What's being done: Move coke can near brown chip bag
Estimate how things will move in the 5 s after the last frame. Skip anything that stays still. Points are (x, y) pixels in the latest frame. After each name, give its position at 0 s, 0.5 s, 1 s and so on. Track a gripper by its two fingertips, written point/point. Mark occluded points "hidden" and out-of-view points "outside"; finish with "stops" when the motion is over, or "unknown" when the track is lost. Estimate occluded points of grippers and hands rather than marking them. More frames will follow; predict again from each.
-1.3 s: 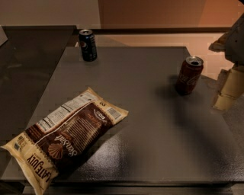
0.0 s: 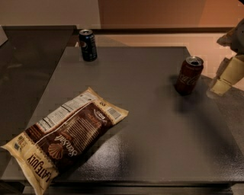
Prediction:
red Coca-Cola can: (189, 76) (189, 76) (189, 75) (189, 75) (189, 75) (189, 75) (189, 75) (187, 78) (180, 84) (166, 96) (152, 106)
robot gripper with beige fingers: (210, 94)/(218, 42) (203, 86)/(216, 41) (197, 82)/(213, 43) (190, 81)/(208, 47) (187, 81)/(203, 51) (186, 76)/(195, 58) (186, 74)/(193, 61) (185, 77)/(191, 62) (180, 85)/(185, 66) (166, 97)/(167, 76) (152, 110)/(150, 85)

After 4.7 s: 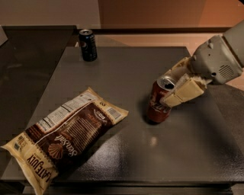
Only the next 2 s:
red Coca-Cola can: (161, 99) (148, 108) (138, 113) (133, 115) (130, 116)
robot gripper with beige fingers: (162, 102)/(161, 79) (149, 113)/(146, 87) (138, 119)/(135, 92) (133, 121)/(129, 95) (130, 121)/(127, 95)

